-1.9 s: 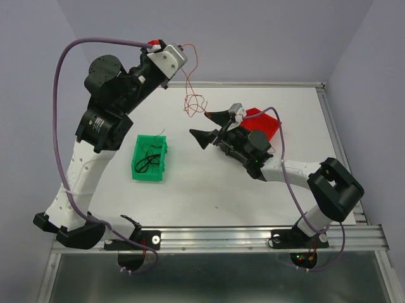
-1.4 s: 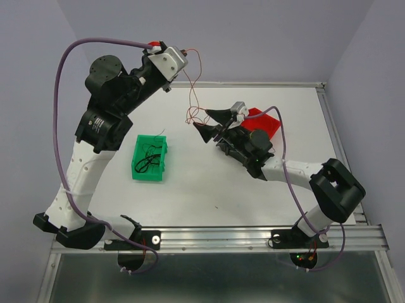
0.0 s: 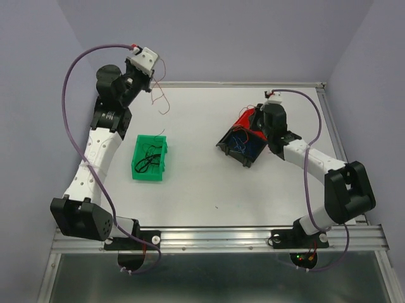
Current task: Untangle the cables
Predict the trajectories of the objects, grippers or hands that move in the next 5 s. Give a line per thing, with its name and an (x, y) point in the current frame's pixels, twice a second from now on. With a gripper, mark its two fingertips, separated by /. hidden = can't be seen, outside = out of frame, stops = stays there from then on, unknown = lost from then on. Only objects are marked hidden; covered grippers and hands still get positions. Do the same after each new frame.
thin red cable: (161, 88) (178, 110) (200, 130) (192, 130) (197, 130) (198, 135) (199, 141) (198, 144) (205, 139) (236, 117) (262, 107)
thin red cable: (244, 122) (252, 116) (258, 111) (260, 124) (260, 126) (260, 126) (260, 126) (260, 126) (260, 126) hidden (260, 126)
robot's left gripper: (155, 64)/(155, 64) (176, 89)/(176, 89) (191, 111)/(191, 111) (191, 110)/(191, 110) (190, 109)/(190, 109) (194, 116)/(194, 116) (197, 120)/(197, 120) (198, 122)/(198, 122) (196, 120)/(199, 123) (184, 105)/(197, 118) (185, 105)/(198, 119)
robot's right gripper: (250, 117)/(250, 117) (262, 116)/(262, 116) (262, 110)/(262, 110) (260, 131)/(260, 131) (255, 125)/(265, 127) (231, 120)/(249, 117) (200, 145)/(208, 131) (191, 145)/(197, 135) (193, 136)/(193, 136) (234, 108)/(234, 108) (266, 99)/(266, 99)

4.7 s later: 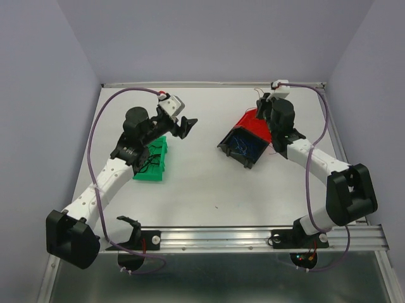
thin red cable: (257, 106) (264, 107) (263, 118) (259, 125) (258, 128) stops
robot's left gripper: (184, 105)/(197, 119) (185, 105)/(198, 119) (186, 107)/(198, 121) (186, 107)/(199, 121) (187, 107)/(199, 122) (187, 107)/(199, 122) (187, 107)/(199, 122) (187, 107)/(199, 122) (187, 108)/(199, 122) (171, 101)/(190, 116) (133, 129)/(155, 138)
robot's right gripper: (256, 101)/(256, 101) (273, 100)/(273, 100) (264, 114)/(264, 114) (258, 124)/(258, 124) (256, 130)/(256, 130) (257, 128)/(264, 127) (257, 127)/(265, 127) (260, 127)/(260, 127) (255, 130)/(261, 130) (258, 118)/(279, 122) (259, 141)/(277, 143)

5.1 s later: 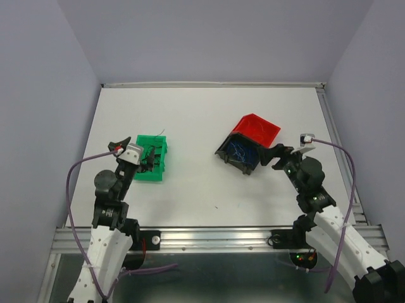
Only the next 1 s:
robot's left gripper: (130, 137)/(154, 146) (123, 143)/(148, 150) (125, 143)/(149, 150)
robot's right gripper: (259, 146)/(276, 148) (264, 152)/(280, 152) (264, 153)/(280, 152)

